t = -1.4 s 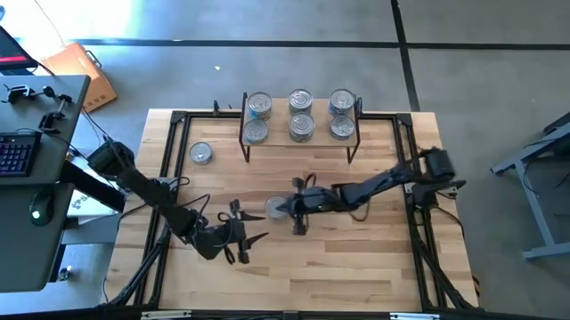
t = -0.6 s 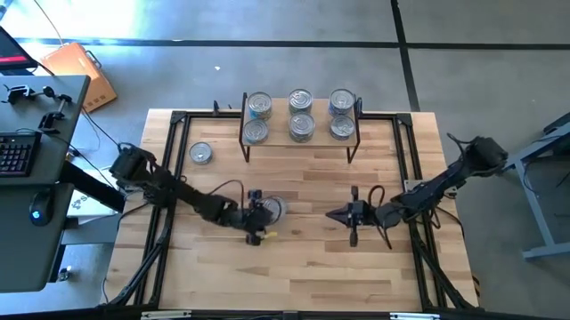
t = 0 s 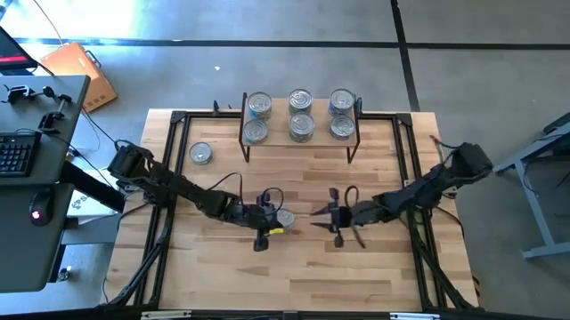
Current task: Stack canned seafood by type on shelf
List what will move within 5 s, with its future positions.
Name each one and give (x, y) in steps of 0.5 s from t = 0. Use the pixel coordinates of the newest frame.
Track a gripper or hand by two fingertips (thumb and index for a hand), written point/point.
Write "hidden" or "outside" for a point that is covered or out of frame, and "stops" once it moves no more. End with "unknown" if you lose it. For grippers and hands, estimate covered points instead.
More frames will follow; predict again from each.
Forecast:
short silver can with blue label: (283, 220) (285, 221) (286, 222) (287, 222) (288, 224) (287, 224) (284, 223) (271, 198) (256, 144) (255, 127) (257, 129)
robot's left gripper: (282, 227)/(282, 227) (285, 224)/(285, 224) (285, 231)/(285, 233) (284, 215)/(282, 229) (284, 220)/(283, 227) (288, 226)/(287, 234) (290, 229)/(289, 236) (271, 199)/(271, 206) (253, 137)/(254, 143) (251, 123)/(252, 130) (255, 125)/(257, 137)
robot's right gripper: (312, 224)/(311, 218) (289, 234)/(284, 219) (288, 226)/(287, 219) (288, 227)/(287, 220) (288, 228)/(287, 220) (303, 233)/(302, 223) (301, 238)/(299, 226) (311, 231)/(311, 216) stops

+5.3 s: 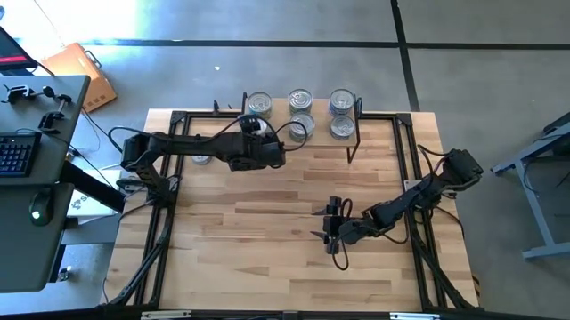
short silver can with blue label: (201, 153) (201, 153) (201, 153) (201, 153) hidden hidden hidden hidden hidden (221, 188) (265, 223)
robot's left gripper: (255, 124)/(258, 138) (253, 120)/(256, 135) (251, 117)/(255, 134) (249, 117)/(255, 135) (209, 140)/(219, 150) (196, 155)/(200, 157) (207, 161)/(207, 161) (204, 154)/(204, 154) (202, 149)/(202, 149) (218, 182)/(218, 182) (279, 218)/(279, 218)

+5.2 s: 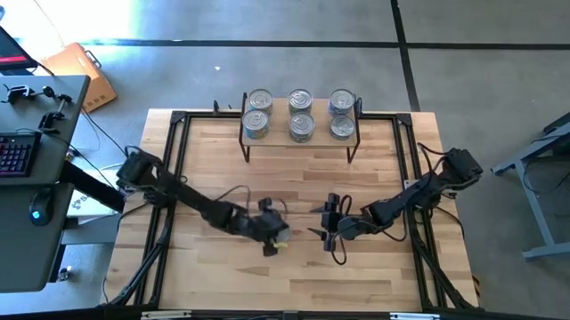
short silver can with blue label: (281, 233) (282, 229) (283, 227) (283, 226) (284, 225) (284, 225) (286, 228) (292, 231) (308, 208) (336, 148) (344, 122)
robot's left gripper: (288, 227)/(288, 227) (269, 232)/(269, 232) (276, 211)/(276, 211) (281, 239)/(280, 243) (282, 232)/(281, 239) (280, 237)/(280, 237) (288, 238)/(288, 238) (286, 238)/(286, 238) (274, 219)/(274, 223) (273, 221)/(274, 225) (273, 224)/(273, 228)
robot's right gripper: (308, 228)/(310, 213) (307, 232)/(308, 217) (307, 243)/(304, 227) (302, 238)/(301, 225) (303, 242)/(301, 228) (300, 243)/(296, 229) (302, 244)/(295, 228) (297, 235)/(294, 225) (310, 231)/(309, 224) (343, 144)/(346, 137) (349, 129)/(352, 122)

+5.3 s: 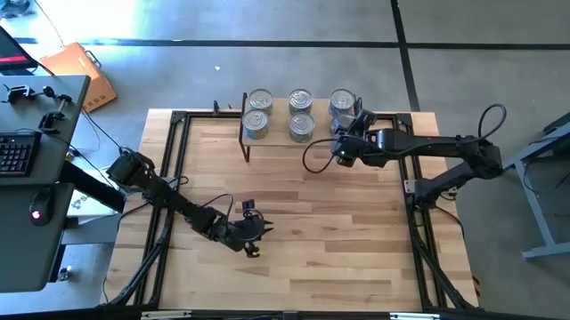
robot's left gripper: (273, 224)/(273, 228) (273, 224)/(273, 228) (273, 224)/(273, 228) (273, 224)/(273, 228) (279, 218)/(279, 221) (285, 214)/(286, 218) (285, 214)/(286, 217) (286, 214)/(287, 217) (278, 205)/(278, 207) (242, 180)/(242, 180) (235, 183)/(235, 183)
robot's right gripper: (345, 135)/(350, 124) (343, 135)/(348, 124) (342, 135)/(348, 124) (365, 176)/(369, 164) (358, 198)/(357, 188) (364, 193)/(364, 192) (360, 196)/(360, 196) (360, 191)/(360, 191) (359, 192)/(359, 192) (357, 193)/(357, 193) (361, 191)/(361, 191)

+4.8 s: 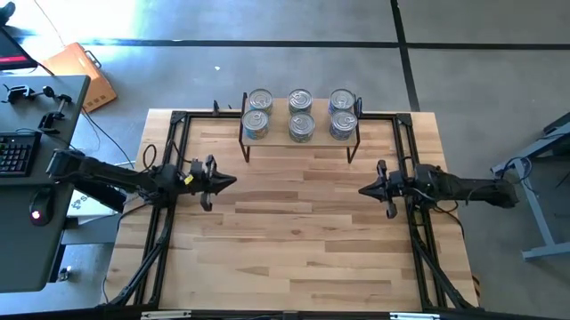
robot's left gripper: (237, 179)/(237, 179) (230, 185)/(230, 185) (228, 195)/(228, 195) (228, 195)/(228, 195) (223, 192)/(223, 192) (223, 192)/(223, 192) (222, 191)/(222, 191) (223, 182)/(223, 182) stops

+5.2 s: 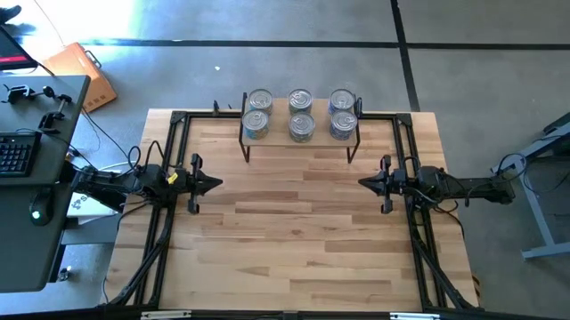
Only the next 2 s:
human hand: outside outside (12, 222)/(26, 205) (16, 214)/(32, 198) (17, 212)/(34, 196)

